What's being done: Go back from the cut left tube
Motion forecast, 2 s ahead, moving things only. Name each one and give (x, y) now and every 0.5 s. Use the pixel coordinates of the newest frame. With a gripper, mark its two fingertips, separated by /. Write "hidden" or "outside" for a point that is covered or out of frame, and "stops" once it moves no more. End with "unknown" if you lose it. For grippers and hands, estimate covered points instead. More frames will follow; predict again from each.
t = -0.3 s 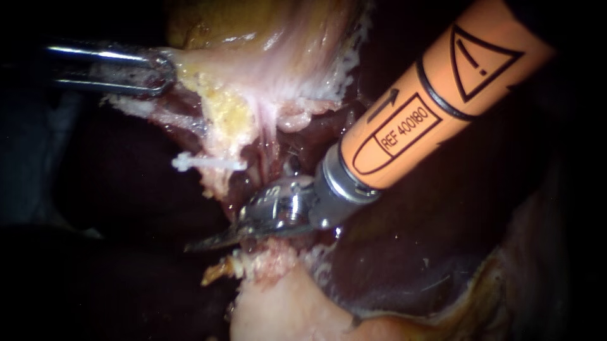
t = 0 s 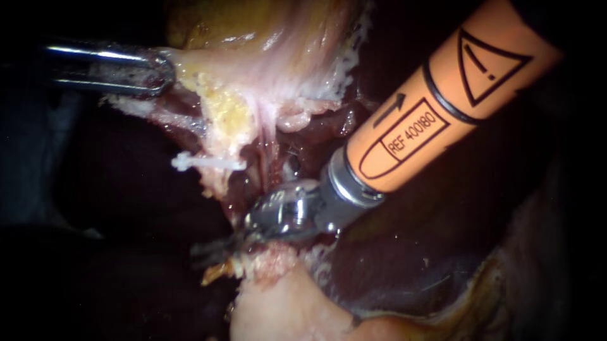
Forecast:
left gripper (metal grasper): (178, 63)/(172, 88) (177, 61)/(170, 86) (176, 61)/(170, 85) (188, 63)/(181, 89) (196, 65)/(189, 91)
right gripper (surgical scissors): (192, 250)/(196, 265) (249, 228)/(254, 271) (328, 195)/(332, 254) (365, 179)/(369, 239) (376, 175)/(380, 235)

